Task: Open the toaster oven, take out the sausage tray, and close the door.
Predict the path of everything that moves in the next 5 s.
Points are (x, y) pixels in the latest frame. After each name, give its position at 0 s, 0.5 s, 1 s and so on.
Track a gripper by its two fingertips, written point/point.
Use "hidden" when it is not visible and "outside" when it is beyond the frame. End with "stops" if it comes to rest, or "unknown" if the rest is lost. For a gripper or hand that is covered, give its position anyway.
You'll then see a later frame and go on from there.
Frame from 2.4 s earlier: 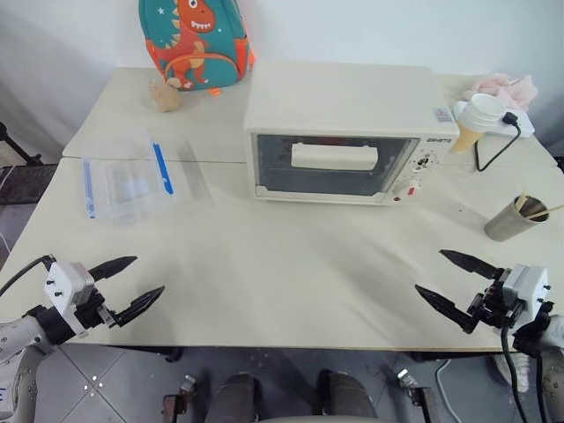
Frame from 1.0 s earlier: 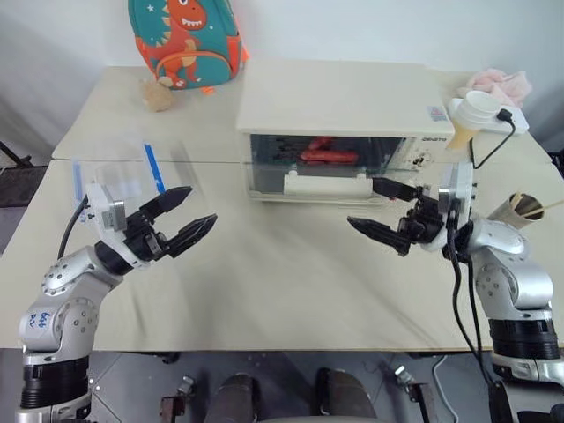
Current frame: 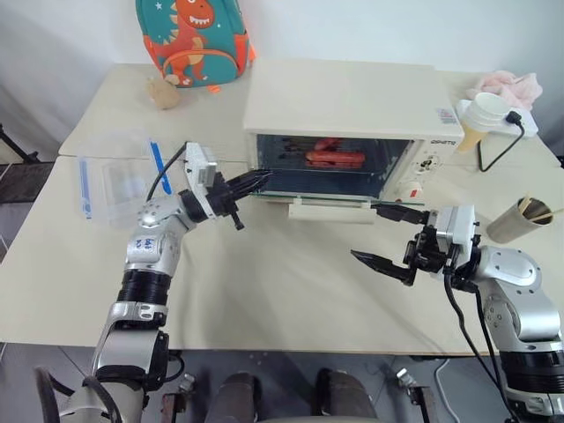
glass toaster oven door with white handle: (330, 197) (332, 213) (320, 228) (314, 233) (310, 234) (307, 234) (307, 234) (307, 234) (305, 234) (308, 234) (311, 233)
metal baking tray: (323, 150) (327, 150) (318, 148) (313, 147) (309, 147) (306, 147) (306, 147) (306, 147) (303, 157) (306, 182) (309, 199)
red sausage: (335, 157) (339, 158) (329, 156) (325, 155) (321, 155) (317, 154) (317, 154) (317, 154) (317, 166) (322, 195) (328, 210)
red sausage: (331, 140) (335, 140) (326, 139) (321, 139) (316, 138) (313, 137) (313, 137) (313, 137) (314, 146) (320, 171) (322, 184)
left gripper: (271, 171)/(271, 174) (280, 189)/(280, 192) (271, 220)/(271, 223) (248, 234)/(248, 237) (221, 228)/(231, 239) (198, 219)/(219, 240) (198, 219)/(219, 240) (200, 220)/(220, 241) (201, 213)/(221, 234) (196, 212)/(215, 233) (206, 218)/(220, 236)
right gripper: (370, 206)/(351, 250) (435, 252)/(409, 292) (426, 195)/(391, 234) (355, 165)/(332, 203) (326, 163)/(315, 186) (310, 166)/(309, 172) (313, 162)/(313, 168) (315, 161)/(315, 167) (314, 175)/(314, 180) (319, 205)/(320, 211) (326, 221)/(327, 227)

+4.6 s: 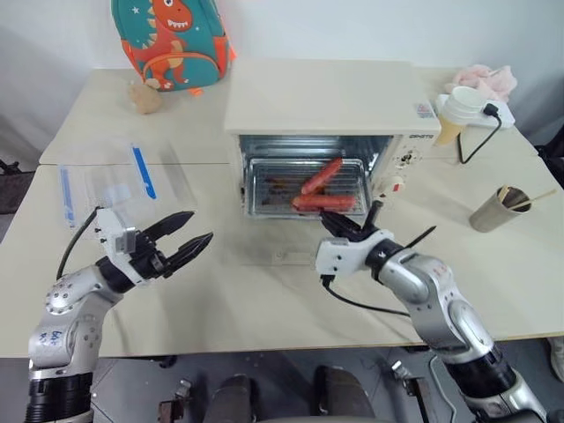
glass toaster oven door with white handle: (308, 234) (311, 233) (312, 233) (313, 233) (314, 232) (315, 232) (315, 232) (310, 233) (312, 232) (314, 224) (318, 167)
metal baking tray: (307, 188) (308, 201) (306, 210) (304, 219) (302, 225) (300, 224) (254, 249) (193, 246) (150, 237) (124, 231) (141, 241)
red sausage: (323, 202) (328, 211) (328, 219) (329, 226) (326, 232) (326, 236) (282, 271) (228, 259) (190, 236) (171, 224) (184, 238)
red sausage: (322, 176) (321, 185) (318, 192) (314, 198) (313, 204) (313, 204) (288, 241) (237, 230) (189, 213) (168, 207) (184, 222)
left gripper: (195, 212)/(213, 234) (211, 220)/(224, 236) (240, 227)/(244, 239) (268, 235)/(264, 241) (274, 230)/(270, 236) (273, 227)/(270, 234) (223, 249)/(220, 255) (164, 251)/(163, 257) (129, 250)/(130, 256) (108, 248)/(111, 254) (122, 254)/(124, 260)
right gripper: (321, 211)/(322, 218) (326, 222)/(327, 228) (328, 231)/(329, 236) (330, 239)/(330, 244) (327, 245)/(329, 250) (328, 226)/(320, 260) (373, 226)/(357, 275) (407, 243)/(407, 247) (387, 246)/(387, 249) (375, 242)/(375, 246) (388, 193)/(386, 201)

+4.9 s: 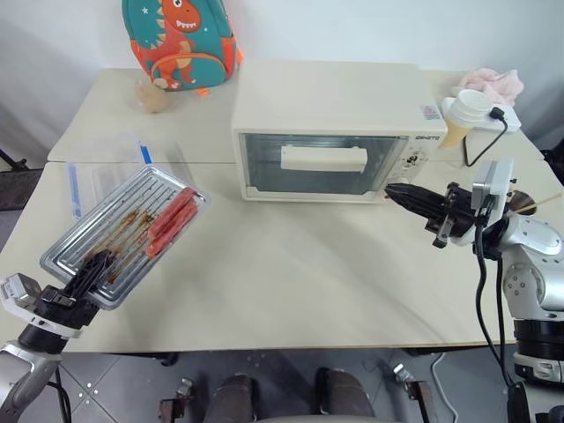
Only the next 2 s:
metal baking tray: (127, 235) (196, 263) (283, 265) (321, 266) (315, 267)
red sausage: (172, 229) (233, 275) (314, 292) (350, 295) (344, 293)
red sausage: (171, 212) (238, 260) (316, 279) (350, 284) (344, 283)
left gripper: (110, 251)/(113, 257) (168, 267)/(167, 273) (255, 261)/(252, 266) (279, 254)/(277, 262) (218, 249)/(226, 263)
right gripper: (386, 186)/(385, 189) (397, 219)/(389, 247) (428, 241)/(420, 287) (441, 256)/(432, 308) (434, 255)/(427, 305)

